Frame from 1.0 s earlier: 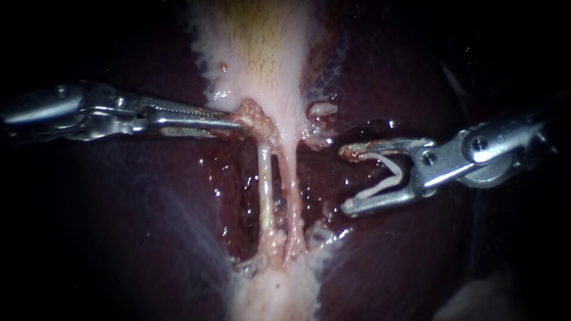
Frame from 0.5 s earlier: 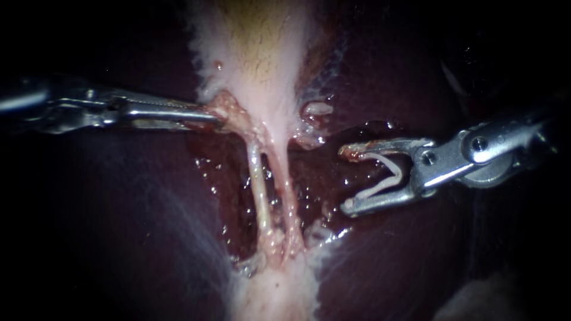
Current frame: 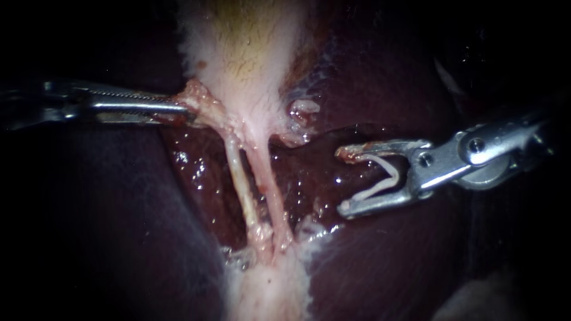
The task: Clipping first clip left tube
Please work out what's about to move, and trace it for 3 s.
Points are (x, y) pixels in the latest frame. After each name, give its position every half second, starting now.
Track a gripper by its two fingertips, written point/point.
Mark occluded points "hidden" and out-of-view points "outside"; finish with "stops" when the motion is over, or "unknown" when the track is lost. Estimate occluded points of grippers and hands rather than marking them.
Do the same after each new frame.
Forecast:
white surgical clip: (375, 178) (338, 190) (302, 201) (275, 207) (258, 222) (250, 246) (243, 264)
pale yellowish tissue tube: (242, 183) (241, 184) (240, 185) (239, 185) (238, 190) (236, 198) (234, 206)
right gripper: (338, 154)/(341, 210) (305, 168)/(307, 220) (272, 182)/(272, 230) (249, 190)/(247, 235) (233, 207)/(232, 253) (217, 231)/(226, 278) (208, 250)/(219, 295)

